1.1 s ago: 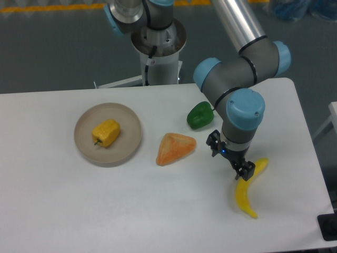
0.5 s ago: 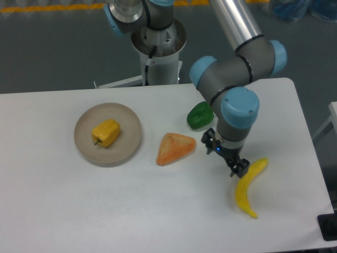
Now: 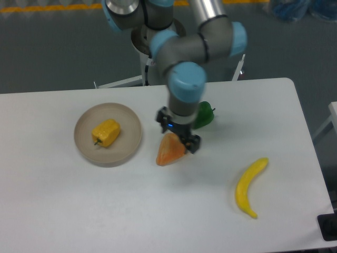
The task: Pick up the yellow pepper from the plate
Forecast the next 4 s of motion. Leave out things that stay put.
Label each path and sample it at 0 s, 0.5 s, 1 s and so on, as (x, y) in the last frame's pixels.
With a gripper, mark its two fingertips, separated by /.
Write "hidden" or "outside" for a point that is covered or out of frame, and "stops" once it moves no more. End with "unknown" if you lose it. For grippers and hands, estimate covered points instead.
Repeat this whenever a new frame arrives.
yellow bell pepper: (106, 133) (106, 133) (106, 133) (111, 134) (116, 136) (123, 139) (172, 149) (220, 158) (247, 164)
gripper: (188, 150)/(167, 131) (134, 139)/(112, 123) (115, 132)/(91, 120) (111, 137)/(87, 125) (108, 138)/(96, 131) (124, 138)/(122, 137) (192, 146)/(190, 145) (238, 159)/(235, 158) (257, 168)/(255, 166)

